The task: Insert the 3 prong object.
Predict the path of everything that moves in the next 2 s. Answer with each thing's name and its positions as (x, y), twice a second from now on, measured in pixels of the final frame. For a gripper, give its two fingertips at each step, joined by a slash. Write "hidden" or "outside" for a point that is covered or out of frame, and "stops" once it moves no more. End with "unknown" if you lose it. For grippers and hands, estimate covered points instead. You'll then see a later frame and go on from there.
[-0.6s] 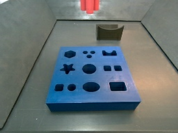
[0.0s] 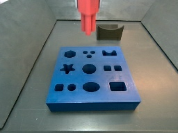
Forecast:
red three-prong peg: (88, 13) (90, 24) (91, 34) (90, 39) (89, 45)
robot gripper: (76, 7)/(100, 7) (79, 19)/(101, 19) (81, 32)/(101, 32) (80, 38)/(100, 38) (80, 44)/(99, 44)

